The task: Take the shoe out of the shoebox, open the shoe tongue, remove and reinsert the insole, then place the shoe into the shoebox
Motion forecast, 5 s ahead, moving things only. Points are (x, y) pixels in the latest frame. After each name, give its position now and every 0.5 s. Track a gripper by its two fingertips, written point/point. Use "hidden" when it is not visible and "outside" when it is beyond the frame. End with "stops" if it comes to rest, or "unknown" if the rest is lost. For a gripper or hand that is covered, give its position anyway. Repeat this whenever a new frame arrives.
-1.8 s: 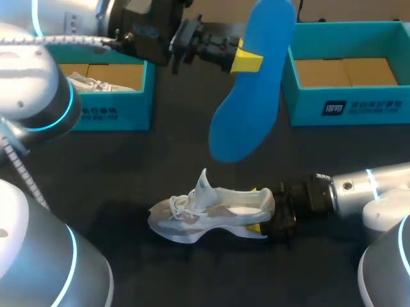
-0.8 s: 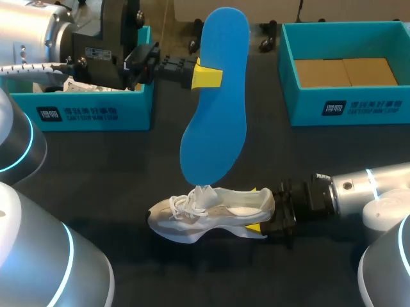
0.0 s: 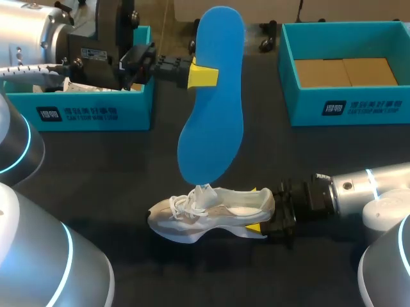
robot's right gripper: (246, 227)/(244, 202) (248, 227)/(247, 196) (263, 225)/(260, 194) (271, 214)/(268, 183) (269, 214)/(266, 184) (268, 215)/(267, 184) (265, 217)/(262, 185) (255, 209)/(250, 177) (242, 201)/(235, 170) (230, 207)/(224, 178) (227, 203)/(224, 187)

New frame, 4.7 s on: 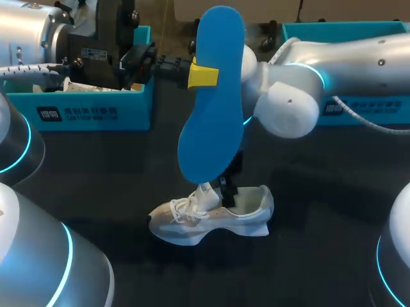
white and beige sneaker: (211, 216) (211, 216) (211, 216) (210, 215) (208, 210) (206, 205) (210, 203) (210, 204) (213, 208) (216, 210) (218, 211)
robot's right gripper: (228, 208)/(222, 180) (229, 206)/(224, 182) (233, 201)/(230, 188) (231, 195)/(230, 194) (229, 187)/(230, 186) (230, 188)/(230, 187) (231, 198)/(232, 197) (232, 199)/(233, 198) (231, 207)/(233, 207) (229, 209)/(231, 209) (232, 214)/(234, 214)

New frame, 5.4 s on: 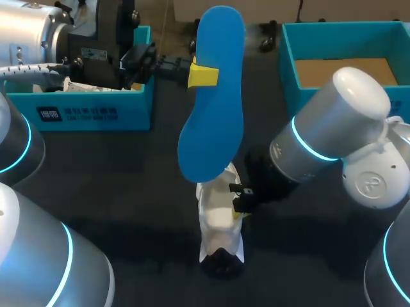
blue and black insole: (213, 98) (213, 98) (213, 98) (213, 98) (213, 98) (213, 98) (213, 98) (213, 98) (212, 92) (212, 83) (197, 64)
robot's left gripper: (218, 75)/(218, 76) (218, 75)/(218, 76) (218, 75)/(218, 76) (218, 75)/(218, 76) (218, 75)/(218, 76) (218, 75)/(218, 76) (218, 75)/(218, 76) (218, 75)/(218, 76) (218, 75)/(218, 76) (216, 66)/(216, 68) (199, 46)/(199, 48)
robot's right gripper: (234, 216)/(236, 216) (235, 221)/(237, 221) (235, 226)/(237, 227) (226, 227)/(244, 228) (223, 203)/(248, 205) (239, 174)/(257, 184) (251, 142)/(265, 158) (249, 129)/(260, 149) (259, 100)/(266, 126) (268, 91)/(271, 120) (267, 91)/(270, 120)

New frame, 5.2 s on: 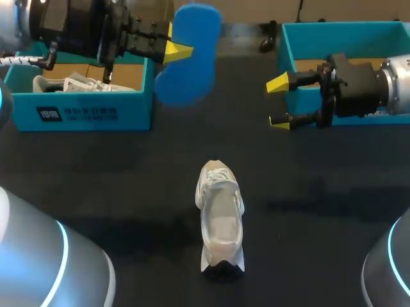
blue and black insole: (190, 56) (192, 53) (194, 55) (195, 57) (200, 69) (209, 89) (215, 98) (220, 108) (222, 115) (222, 120) (223, 120)
robot's left gripper: (191, 49)/(190, 51) (191, 51)/(191, 53) (200, 58)/(200, 60) (196, 69)/(196, 71) (201, 94)/(201, 95) (210, 101)/(210, 102) (216, 107)/(216, 108) (223, 118)/(223, 119) (224, 128)/(224, 129) stops
robot's right gripper: (267, 91)/(270, 120) (268, 90)/(270, 119) (269, 74)/(268, 106) (269, 74)/(266, 106) (269, 73)/(266, 105) (268, 73)/(266, 105) (263, 73)/(262, 105) (250, 83)/(249, 113) (243, 96)/(243, 123) (234, 105)/(235, 123) (227, 111)/(228, 123)

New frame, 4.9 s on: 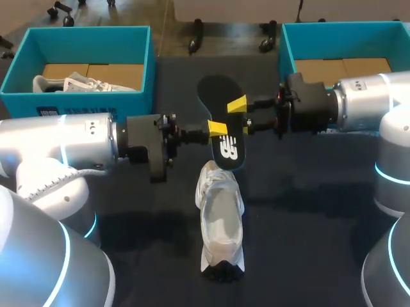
blue and black insole: (223, 120) (224, 120) (224, 120) (224, 120) (224, 120) (224, 121) (223, 122) (223, 122) (223, 123) (224, 129) (224, 136)
robot's left gripper: (226, 130)/(226, 131) (227, 130)/(226, 131) (227, 130)/(226, 131) (226, 130)/(226, 131) (226, 130)/(226, 131) (226, 130)/(226, 131) (226, 130)/(226, 131) (226, 125)/(224, 134) (197, 112)/(187, 140) (176, 106)/(159, 133) (173, 78)/(148, 109)
robot's right gripper: (228, 110)/(229, 124) (226, 113)/(227, 121) (225, 113)/(225, 118) (224, 113)/(225, 118) (225, 113)/(225, 118) (226, 114)/(226, 118) (225, 113)/(226, 115) (226, 116)/(226, 117) (225, 120)/(226, 122) (225, 120)/(225, 122) (227, 136)/(227, 138)

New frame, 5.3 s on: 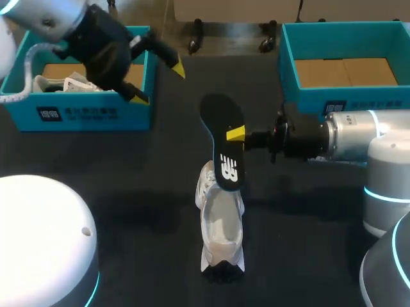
robot's left gripper: (182, 75)/(150, 99) (204, 69)/(165, 88) (243, 75)/(201, 88) (250, 82)/(207, 87) (248, 85)/(207, 87) (234, 82)/(191, 89) (212, 86)/(171, 102) (199, 84)/(165, 108) (185, 102)/(160, 127) (184, 98)/(167, 126) (194, 111)/(185, 140)

